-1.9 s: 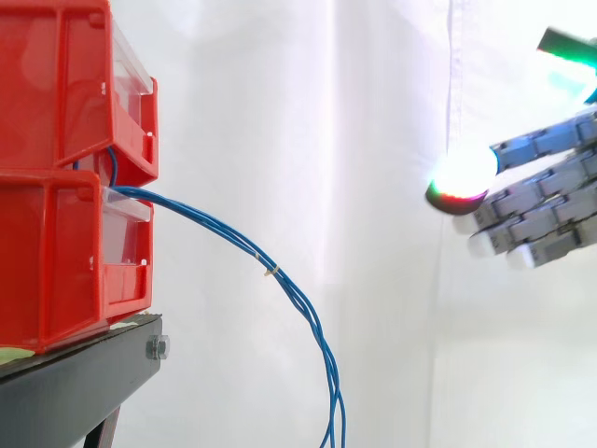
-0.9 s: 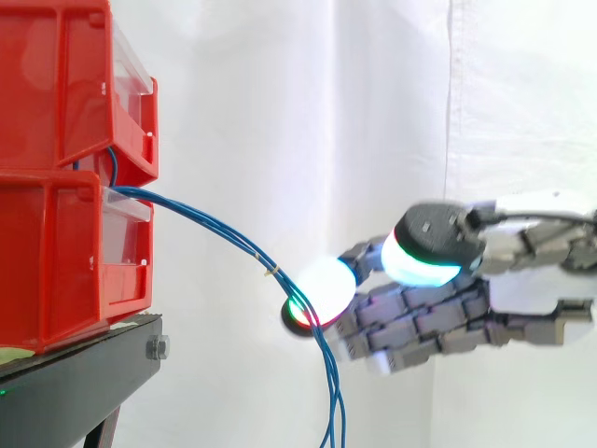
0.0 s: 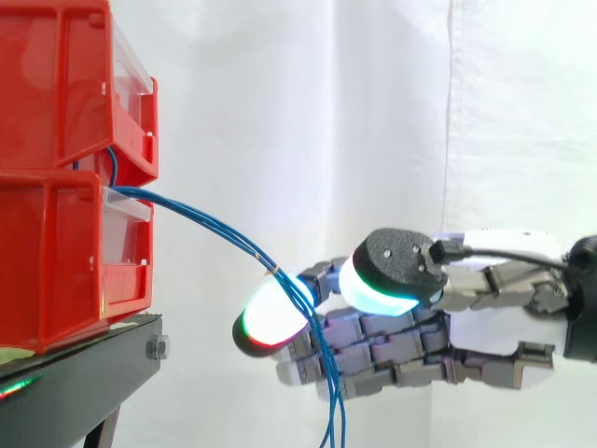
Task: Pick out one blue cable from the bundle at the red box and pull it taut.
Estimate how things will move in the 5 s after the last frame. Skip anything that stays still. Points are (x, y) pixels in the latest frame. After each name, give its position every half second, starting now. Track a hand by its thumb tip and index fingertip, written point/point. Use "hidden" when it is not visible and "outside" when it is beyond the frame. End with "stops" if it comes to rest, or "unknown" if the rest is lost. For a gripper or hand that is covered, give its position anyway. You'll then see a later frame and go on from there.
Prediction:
five-fingered robot hand: (352, 285)/(257, 324) (325, 289)/(236, 339) (307, 274)/(222, 335) (310, 229)/(224, 292) (309, 258)/(227, 318) (308, 268)/(246, 331) (311, 259)/(251, 319) (303, 257)/(245, 318) (295, 256)/(238, 317) (290, 254)/(234, 315) (293, 251)/(236, 313)

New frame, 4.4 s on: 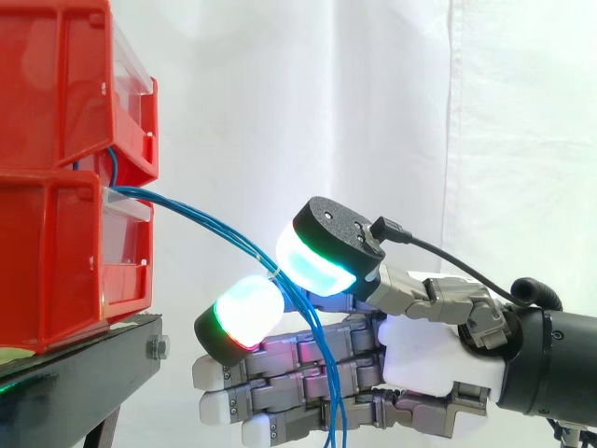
blue cable: (276, 271) (277, 270) (290, 259) (292, 257) (291, 260) (287, 263) (283, 259) (279, 252) (287, 244) (301, 234) (315, 225)
blue cable: (279, 280) (280, 279) (293, 267) (295, 264) (293, 266) (290, 269) (287, 266) (283, 259) (288, 252) (300, 244) (311, 236)
blue cable: (270, 266) (270, 265) (282, 254) (284, 250) (283, 254) (280, 257) (277, 253) (272, 246) (279, 238) (293, 229) (308, 219)
five-fingered robot hand: (289, 255)/(233, 315) (292, 252)/(236, 313) (298, 223)/(245, 287) (293, 223)/(243, 279) (294, 222)/(237, 279) (287, 236)/(239, 280) (278, 235)/(238, 273) (268, 223)/(232, 262) (266, 207)/(229, 252) (271, 189)/(230, 242) (276, 170)/(230, 231)

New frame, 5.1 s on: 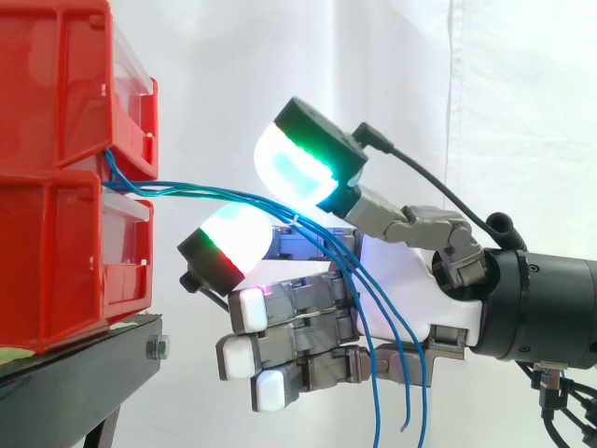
blue cable: (314, 226) (297, 244) (294, 246) (305, 242) (303, 244) (304, 238) (302, 238) (302, 237) (298, 241) (326, 229) (364, 215)
blue cable: (309, 236) (285, 262) (284, 263) (279, 266) (275, 270) (265, 279) (274, 272) (277, 271) (277, 271) (293, 265) (298, 265)
blue cable: (307, 220) (286, 236) (286, 239) (272, 250) (243, 259) (173, 286) (177, 286) (183, 287) (186, 287) (199, 286) (200, 287)
five-fingered robot hand: (271, 168)/(232, 233) (262, 195)/(233, 243) (263, 199)/(234, 245) (270, 223)/(235, 246) (274, 241)/(238, 249) (283, 257)/(240, 243) (285, 231)/(238, 246) (275, 203)/(240, 245) (267, 197)/(244, 245) (290, 185)/(276, 232) (335, 177)/(324, 225)

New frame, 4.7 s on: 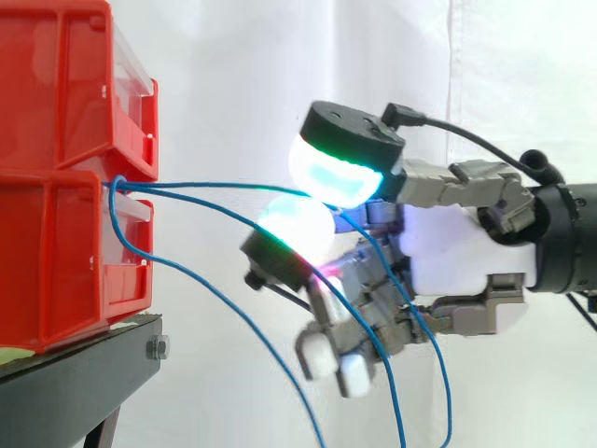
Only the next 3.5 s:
blue cable: (347, 219) (375, 213) (403, 206) (394, 172) (391, 161) stops
blue cable: (304, 261) (294, 268) (284, 274) stops
blue cable: (208, 286) (194, 289) (180, 292) (186, 291) (193, 290) (190, 291) (190, 291) (186, 291)
five-fingered robot hand: (307, 175)/(296, 223) (354, 179)/(344, 227) (402, 184)/(392, 231) (409, 152)/(400, 202) (407, 139)/(397, 191) stops

